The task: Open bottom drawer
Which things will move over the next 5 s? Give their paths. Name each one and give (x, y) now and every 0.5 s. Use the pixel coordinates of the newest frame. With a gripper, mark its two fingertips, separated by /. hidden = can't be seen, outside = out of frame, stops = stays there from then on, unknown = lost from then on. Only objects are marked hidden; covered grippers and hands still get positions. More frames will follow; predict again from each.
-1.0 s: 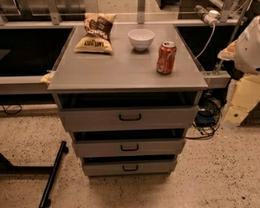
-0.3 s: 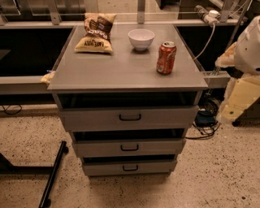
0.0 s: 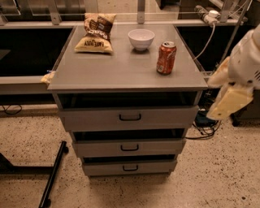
robot gripper with yellow fingers: (208, 84)/(208, 116) (174, 132)/(175, 140) (148, 170)/(149, 173) (146, 169)/(147, 173) (150, 168)/(151, 172) (154, 167)/(155, 171) (156, 167)/(157, 171) (158, 168)/(159, 171) (160, 171)/(161, 174) (160, 171)/(160, 174) (160, 173)/(160, 176)

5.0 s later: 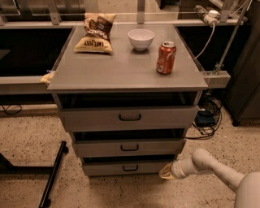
grey drawer with black handle: (130, 167) (130, 167) (130, 167) (130, 167) (130, 167) (130, 167) (130, 167) (130, 168) (130, 169) (130, 171) (130, 174)
robot gripper with yellow fingers: (160, 173)/(160, 176) (158, 166)/(162, 185) (158, 159)/(164, 188) (158, 155)/(165, 190) (158, 155)/(165, 189) (158, 156)/(164, 188) (158, 157)/(164, 189) (158, 158)/(165, 190) (160, 159)/(167, 193) (162, 164)/(170, 198) (164, 169)/(174, 204)

